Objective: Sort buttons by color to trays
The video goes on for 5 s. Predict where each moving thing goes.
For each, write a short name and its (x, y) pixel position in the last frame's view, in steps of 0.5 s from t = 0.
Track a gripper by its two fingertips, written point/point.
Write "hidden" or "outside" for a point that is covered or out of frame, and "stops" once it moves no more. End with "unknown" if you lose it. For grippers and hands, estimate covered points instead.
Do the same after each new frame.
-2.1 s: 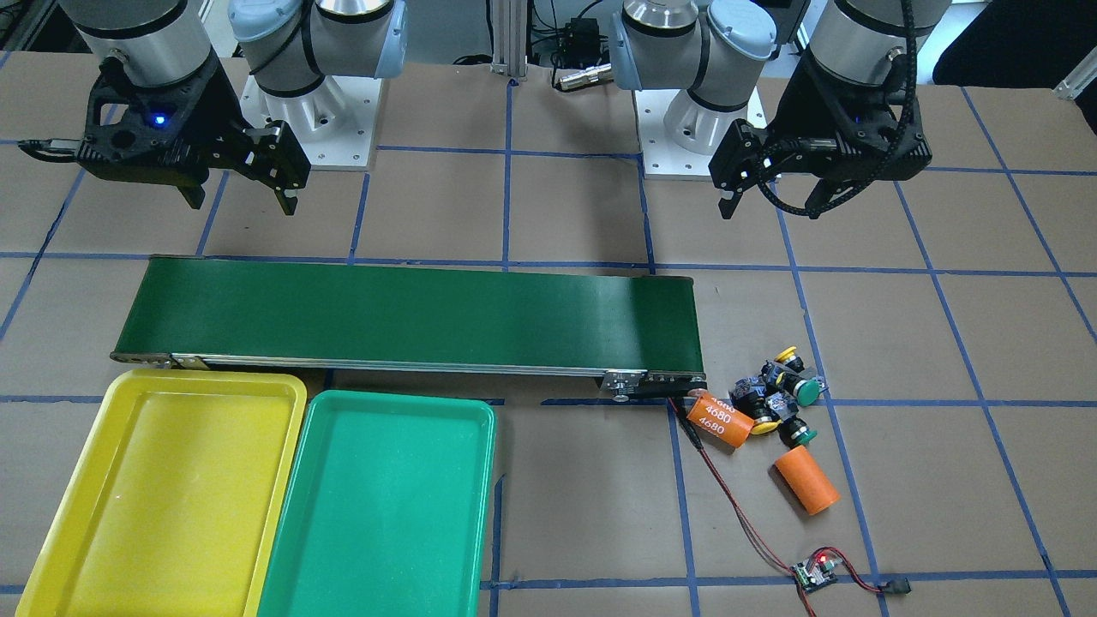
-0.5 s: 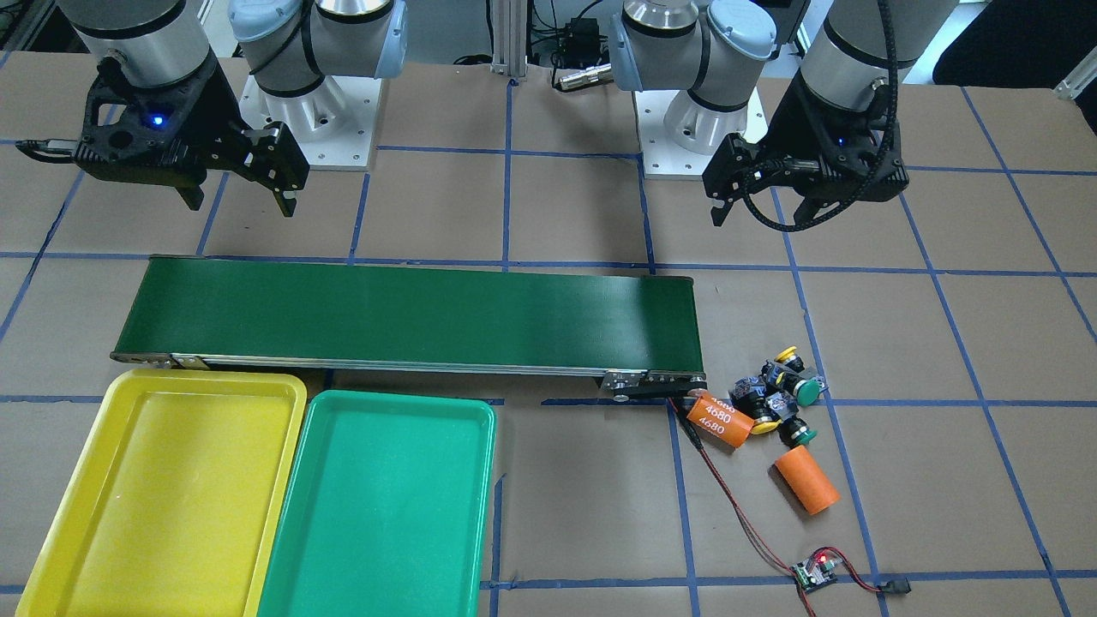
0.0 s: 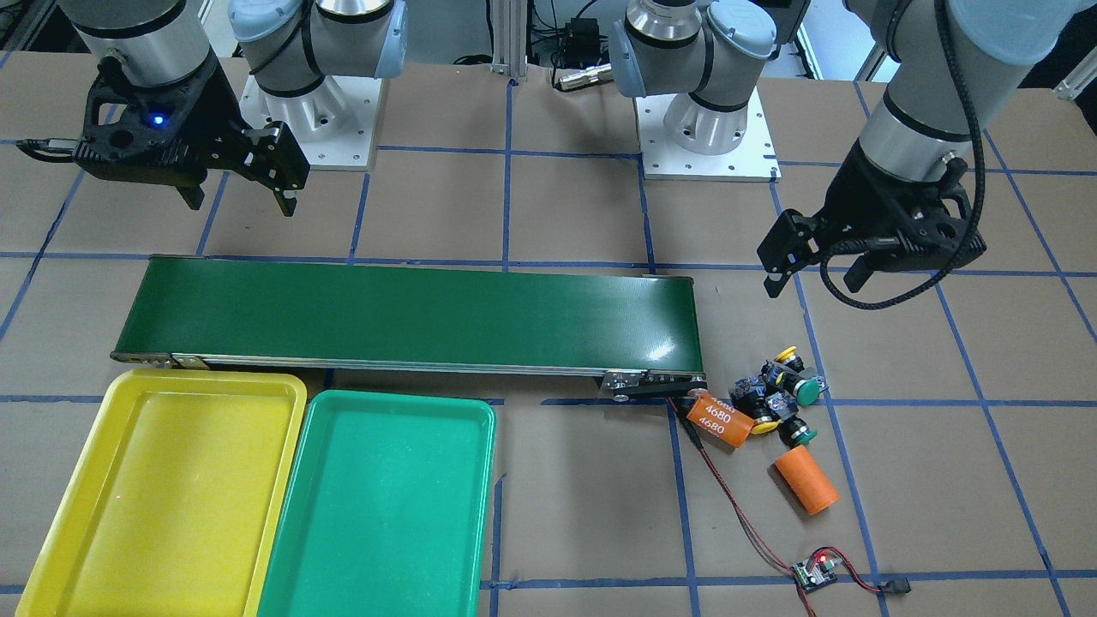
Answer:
orange cylinder labelled 4680: (720, 420) (720, 420) (720, 420) (720, 420) (720, 420) (723, 419) (727, 419) (743, 412) (772, 399) (726, 356) (688, 336)
robot's left gripper: (840, 285)/(767, 288) (822, 315)/(766, 340) (796, 349)/(757, 389) (766, 398)/(737, 443) (742, 412)/(709, 454) (740, 401)/(705, 440) (729, 413)/(709, 433) (754, 419)/(733, 438) (784, 407)/(762, 427) (738, 350)/(719, 373) (679, 330)/(669, 357)

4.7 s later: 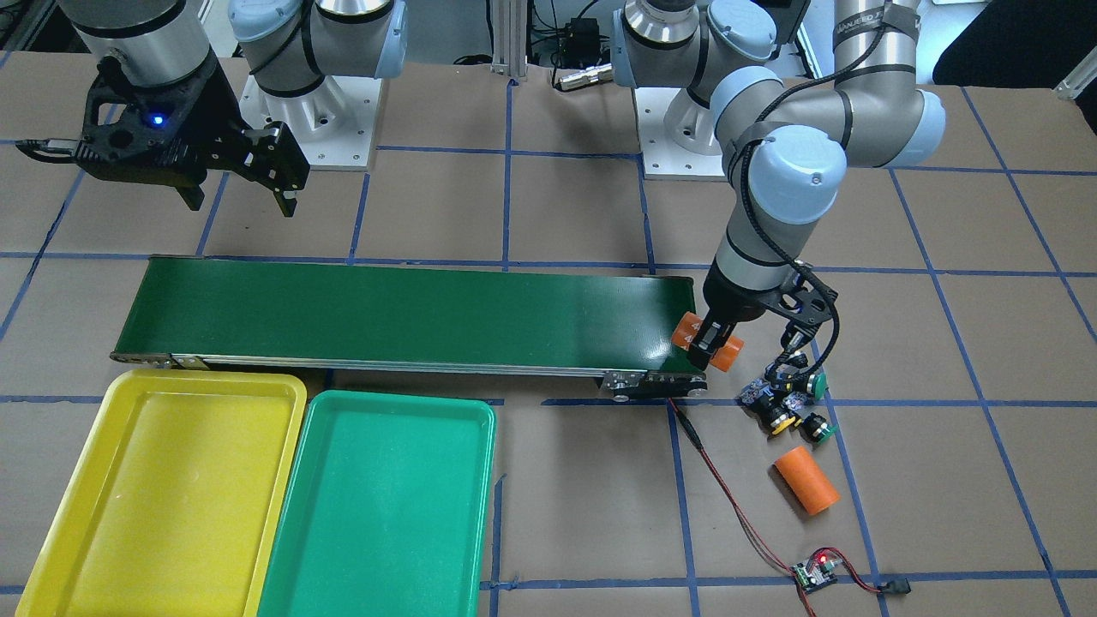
orange cylinder labelled 4680: (706, 341) (679, 333) (654, 326) (641, 324) (626, 323) (612, 323) (597, 322) (582, 321) (568, 320) (554, 318) (541, 315)
robot's left gripper: (714, 340)/(698, 364) (671, 326)/(662, 353) (660, 316)/(652, 349) (692, 314)/(662, 359) (834, 367)/(784, 402) (892, 447)/(833, 473) (881, 495)/(814, 503) (846, 510)/(783, 513) (849, 487)/(795, 509) (822, 466)/(777, 491) (807, 476)/(782, 490)

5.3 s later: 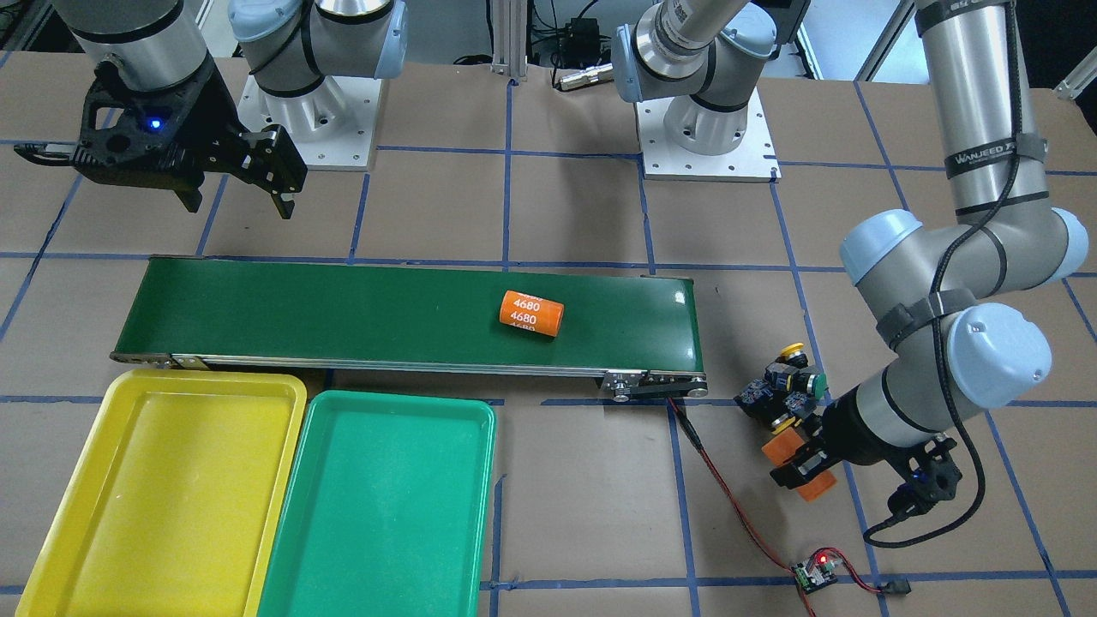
orange cylinder labelled 4680: (531, 314) (515, 315) (501, 315) (489, 314) (476, 314) (461, 313) (445, 313) (429, 312) (412, 310) (397, 310) (382, 310)
plain orange cylinder: (799, 463) (706, 390) (658, 354) (637, 340) (615, 326) (597, 320) (582, 319) (566, 319) (548, 317) (533, 317) (519, 317)
robot's left gripper: (796, 458)/(773, 476) (699, 382)/(680, 406) (630, 323)/(619, 350) (618, 305)/(608, 332) (643, 295)/(623, 347) (692, 295)/(658, 345) (799, 312)/(755, 352) (899, 330)/(860, 369) (893, 332)/(862, 375) (868, 354)/(838, 393) (828, 346)/(796, 382)

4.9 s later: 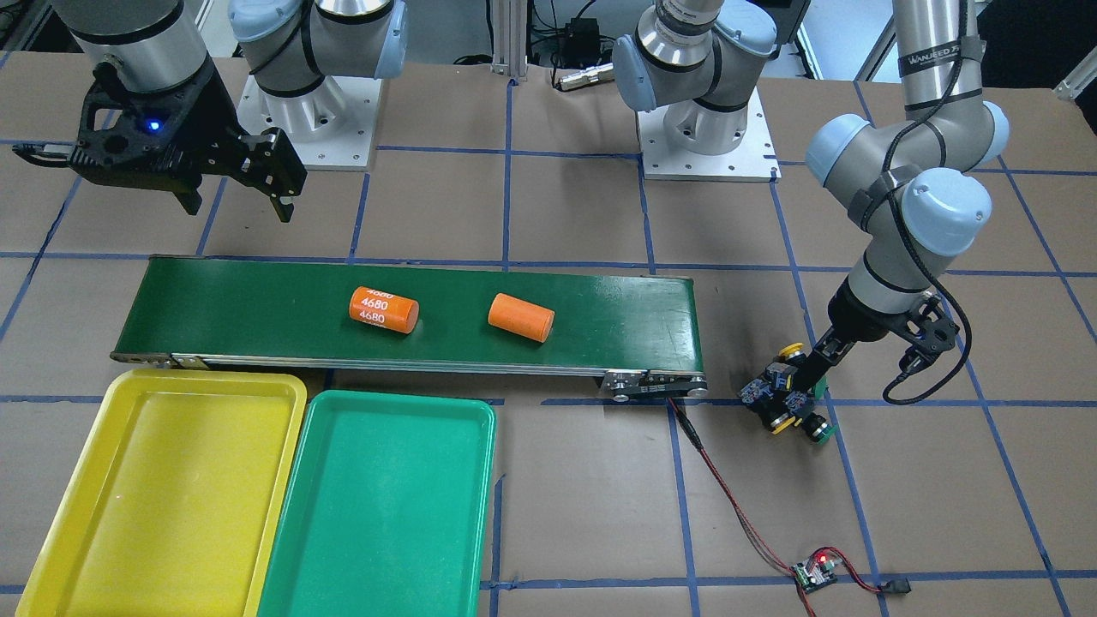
orange cylinder labelled 4680: (384, 310) (368, 309) (352, 308) (338, 308) (324, 307) (308, 306) (291, 306) (274, 305) (258, 304) (242, 304) (227, 303)
plain orange cylinder: (521, 317) (505, 316) (489, 315) (475, 315) (461, 314) (446, 313) (429, 313) (412, 312) (397, 311) (382, 311) (367, 310)
green push button: (797, 381) (800, 379) (802, 377) (804, 371) (806, 365) (769, 361) (708, 357) (655, 353) (646, 352) (638, 352) (627, 351)
robot's left gripper: (831, 347)/(799, 383) (812, 346)/(782, 381) (798, 354)/(775, 379) (800, 363)/(784, 378) (798, 352)/(779, 365) (712, 329)/(686, 336) (680, 310)/(652, 314) (680, 303)/(633, 309) (712, 298)/(647, 305) (767, 302)/(701, 307) (824, 312)/(757, 313)

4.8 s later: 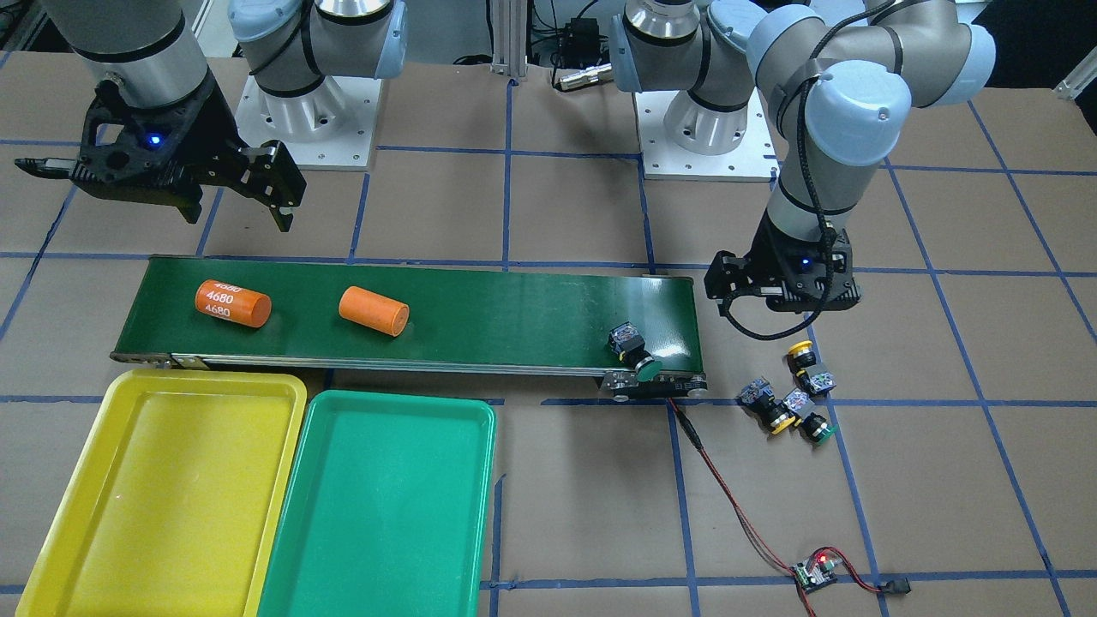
orange cylinder labelled 4680: (233, 303) (217, 302) (202, 302) (186, 301) (171, 300) (155, 300) (140, 300) (127, 293) (115, 284) (103, 274) (103, 274)
plain orange cylinder: (374, 310) (358, 310) (344, 310) (328, 309) (313, 308) (298, 308) (284, 307) (269, 306) (254, 306) (239, 305) (223, 304)
green push button: (633, 351) (620, 351) (605, 350) (590, 350) (575, 350) (561, 349) (546, 348) (531, 347) (515, 347) (499, 346) (488, 346)
yellow push button: (809, 368) (809, 368) (809, 368) (812, 368) (807, 365) (753, 347) (698, 329) (669, 322) (651, 319) (633, 315) (623, 315)
robot's left gripper: (790, 308)/(723, 311) (863, 330)/(801, 328) (851, 371)/(794, 365) (844, 377)/(789, 374) (823, 370)/(796, 372) (802, 348)/(778, 349) (713, 327)/(688, 329) (657, 330)/(632, 334) (659, 322)/(633, 326) (713, 326)/(650, 334) (789, 371)/(728, 381)
robot's right gripper: (284, 225)/(201, 217) (284, 225)/(200, 216) (287, 225)/(204, 217) (289, 225)/(205, 217) (291, 228)/(208, 221) (292, 232)/(210, 225) (301, 267)/(221, 260) (305, 308)/(227, 301) (314, 329)/(239, 323) (331, 328)/(258, 323) (363, 324)/(292, 318)

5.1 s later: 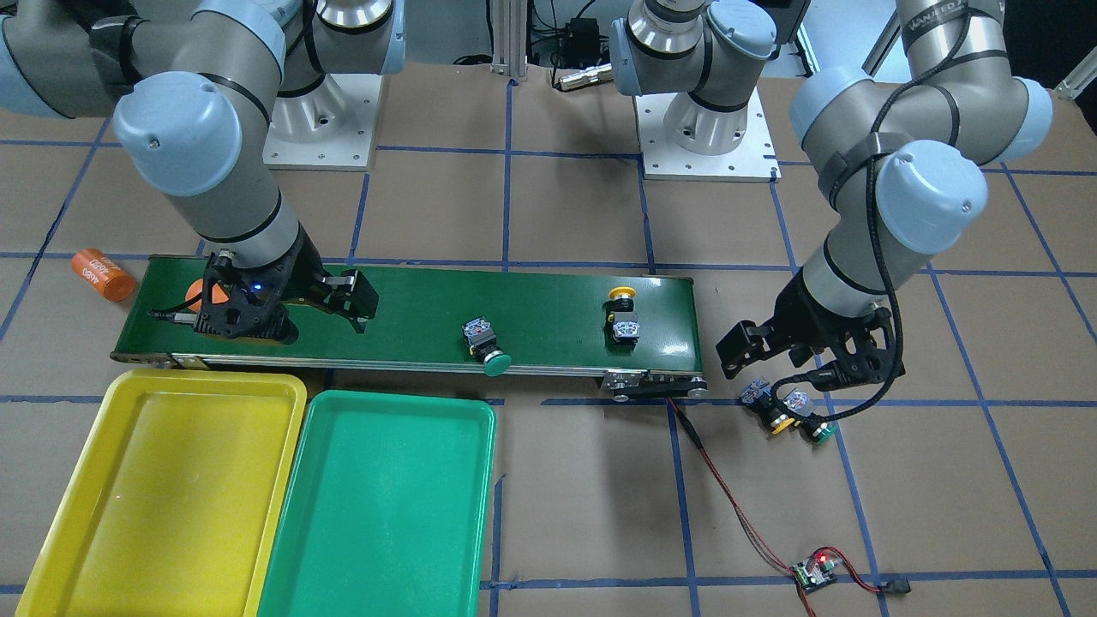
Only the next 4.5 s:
plain orange cylinder: (221, 303) (204, 303) (186, 302) (172, 302) (159, 302) (137, 302) (115, 302) (87, 301) (69, 300) (69, 300)
green push button: (487, 346) (469, 346) (451, 346) (437, 346) (423, 352) (394, 384) (364, 416) (369, 458) (374, 486) (375, 484)
yellow push button: (622, 315) (606, 315) (589, 314) (576, 314) (564, 313) (546, 313) (528, 312) (513, 311) (498, 310) (487, 310)
yellow push button: (768, 406) (768, 406) (768, 406) (767, 408) (764, 406) (750, 381) (736, 357) (678, 330) (636, 314) (627, 319)
robot's left gripper: (789, 379)/(729, 389) (782, 404)/(730, 416) (779, 397)/(731, 409) (771, 388)/(730, 400) (762, 399)/(744, 404) (769, 395)/(750, 401) (725, 345)/(705, 347) (650, 304)/(629, 302) (638, 301)/(617, 299) (644, 303)/(611, 299)
robot's right gripper: (365, 323)/(295, 317) (413, 317)/(345, 311) (464, 327)/(399, 322) (452, 337)/(389, 331) (430, 345)/(383, 339) (412, 351)/(385, 348) (382, 406)/(353, 401) (382, 465)/(353, 460) (395, 479)/(338, 467) (385, 440)/(317, 425)

